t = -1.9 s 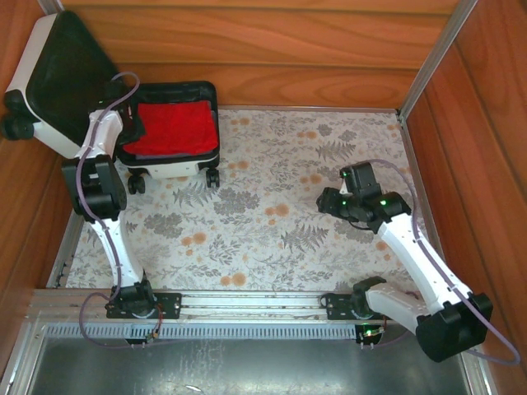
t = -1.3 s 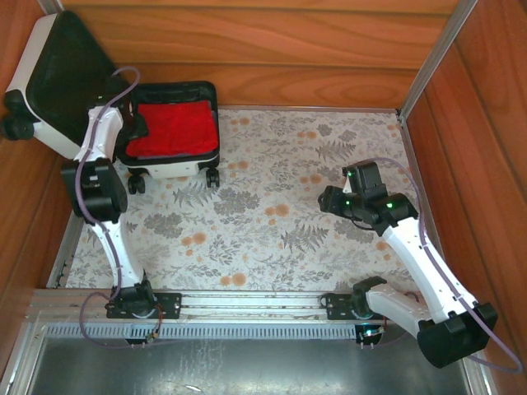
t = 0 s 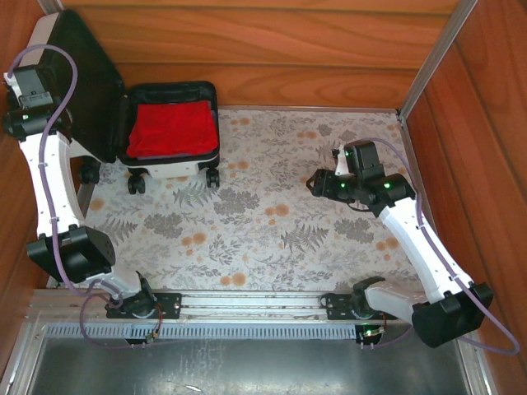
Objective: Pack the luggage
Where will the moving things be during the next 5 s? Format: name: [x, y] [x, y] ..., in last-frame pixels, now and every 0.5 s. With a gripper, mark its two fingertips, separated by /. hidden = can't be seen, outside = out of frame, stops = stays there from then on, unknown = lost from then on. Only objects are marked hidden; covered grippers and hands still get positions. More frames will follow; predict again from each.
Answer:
white hard-shell suitcase: [118, 108] [120, 107] [123, 107] [125, 106] [147, 116] [165, 123] [165, 123] [179, 124] [197, 126] [203, 128] [203, 128]
robot's left gripper: [17, 124]/[42, 119] [33, 117]/[61, 109] [31, 112]/[55, 106] [55, 98]/[62, 96] [202, 101]/[227, 112] [54, 81]/[90, 77] [68, 158]/[83, 146] [117, 168]/[131, 158] [175, 159]/[190, 156] [142, 192]/[166, 184] [147, 206]/[168, 195]
robot's right gripper: [307, 184]/[326, 188] [306, 185]/[324, 189] [306, 186]/[323, 190] [305, 187]/[322, 191] [313, 194]/[332, 198] [301, 177]/[322, 182] [239, 150]/[264, 150] [205, 146]/[228, 143] [219, 151]/[246, 144] [192, 162]/[217, 150] [186, 168]/[208, 157]

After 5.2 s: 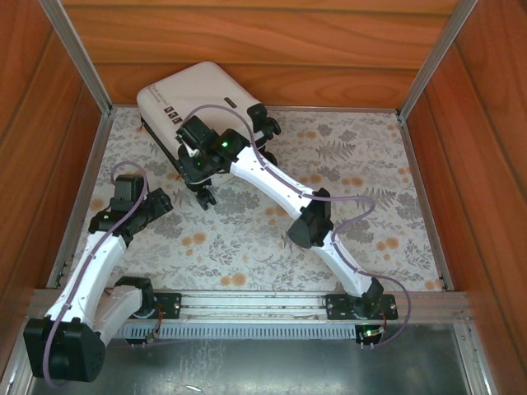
white hard-shell suitcase: [203, 128] [213, 135] [222, 142] [231, 149] [230, 150] [229, 151] [227, 151] [230, 150] [232, 149] stops
robot's left gripper: [148, 209]/[168, 197] [150, 208]/[168, 198] [191, 200]/[208, 201] [209, 208]/[221, 215] [220, 218]/[233, 232] [216, 213]/[230, 226] [214, 203]/[227, 215] [218, 205]/[229, 217] [226, 202]/[232, 209] [234, 202]/[236, 204] [212, 201]/[223, 210]
robot's right gripper: [183, 171]/[204, 161] [191, 170]/[202, 164] [212, 170]/[221, 162] [239, 183]/[249, 174] [242, 205]/[251, 197] [239, 204]/[248, 196] [237, 203]/[247, 195] [238, 202]/[247, 194] [239, 200]/[249, 192] stops

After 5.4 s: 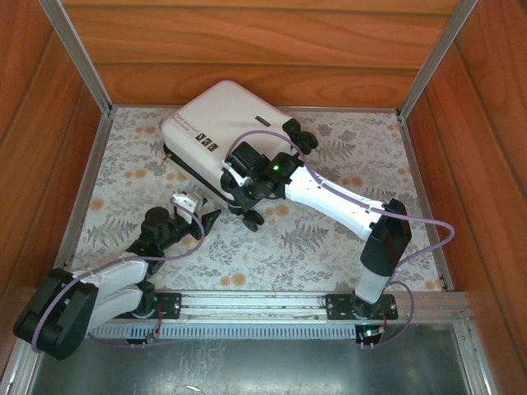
white hard-shell suitcase: [234, 147] [234, 147] [236, 147] [239, 146] [239, 146] [239, 147] [240, 149] [240, 150] [240, 147] [238, 147] [226, 158]
robot's left gripper: [207, 200]/[220, 210] [219, 199]/[230, 210] [232, 205]/[239, 214] [232, 200]/[239, 206] [236, 203]/[237, 203] [235, 204]/[236, 205] [235, 210]/[235, 210] [243, 214]/[243, 214] [257, 206]/[257, 206] [260, 196]/[261, 196] [280, 197]/[280, 197]
robot's right gripper: [239, 198]/[249, 190] [239, 198]/[248, 190] [241, 199]/[250, 191] [242, 197]/[252, 190] [241, 197]/[252, 190] [235, 199]/[246, 193] [230, 208]/[241, 203] [237, 205]/[247, 198] [240, 202]/[250, 195] [228, 202]/[238, 197] [183, 213]/[196, 210]

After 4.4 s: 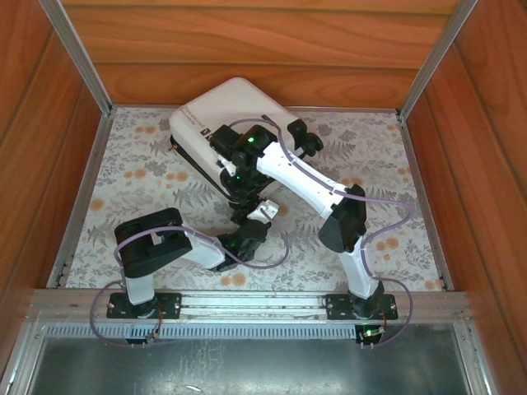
white hard-shell suitcase: [240, 145] [229, 155] [223, 160] [232, 164] [238, 168] [240, 170] [242, 172] [242, 173] [237, 170] [225, 164] [213, 160]
robot's left gripper: [259, 198]/[260, 198] [278, 197]/[278, 197] [281, 194]/[281, 195] [290, 198]/[290, 199] [295, 205]/[296, 205] [295, 205]/[296, 205] [299, 212]/[299, 212] [299, 212]/[299, 213] [299, 212]/[299, 213] [286, 206]/[286, 206] [269, 203]/[269, 203]
robot's right gripper: [234, 201]/[244, 194] [188, 214]/[201, 211] [175, 209]/[188, 208] [179, 205]/[206, 194] [259, 194]/[290, 186] [289, 203]/[319, 201] [284, 197]/[309, 195] [292, 202]/[305, 200] [288, 203]/[301, 201] [269, 199]/[282, 199] [245, 196]/[258, 198]

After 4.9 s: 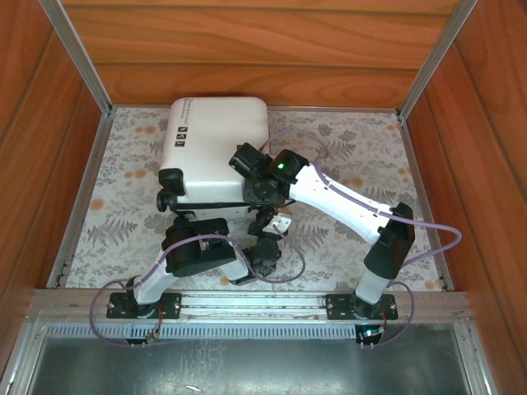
white hard-shell suitcase: [215, 160] [206, 160] [196, 160] [193, 160] stops
robot's left gripper: [272, 203]/[273, 203] [266, 201]/[276, 204] [282, 203]/[307, 221] [254, 183]/[285, 207] [158, 203]/[195, 212] [180, 205]/[213, 214] [201, 203]/[223, 208] [207, 202]/[219, 205] [206, 201]/[218, 204] stops
robot's right gripper: [250, 197]/[263, 198] [220, 200]/[241, 203] [236, 185]/[261, 181] [298, 185]/[328, 182] [268, 226]/[287, 216] [249, 228]/[265, 216] [250, 226]/[265, 214] [250, 224]/[266, 212] [227, 235]/[239, 217] [224, 226]/[233, 213] [224, 217]/[230, 209]

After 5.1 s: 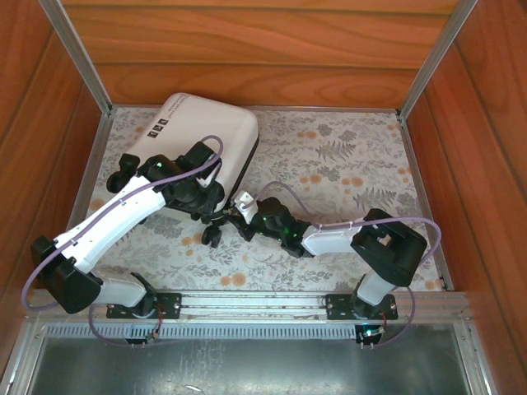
white hard-shell suitcase: [190, 161] [190, 161] [194, 165] [208, 170] [214, 171] [218, 170] [222, 170] [234, 163] [238, 161] [235, 162] [233, 165]
robot's left gripper: [201, 202]/[214, 205] [202, 202]/[214, 205] [205, 204]/[216, 208] [207, 217]/[216, 225] [211, 217]/[218, 229] [207, 221]/[212, 235] [207, 215]/[214, 236] [144, 182]/[180, 199] [158, 178]/[192, 182] [139, 200]/[167, 189] [140, 157]/[166, 150]
robot's right gripper: [225, 217]/[229, 210] [225, 218]/[225, 217] [236, 209]/[236, 209] [266, 193]/[266, 193] [307, 175]/[307, 175] [305, 171]/[305, 171] [300, 160]/[300, 160] [310, 144]/[314, 143] [323, 113]/[332, 115] [298, 127]/[301, 128] [291, 141]/[293, 141]

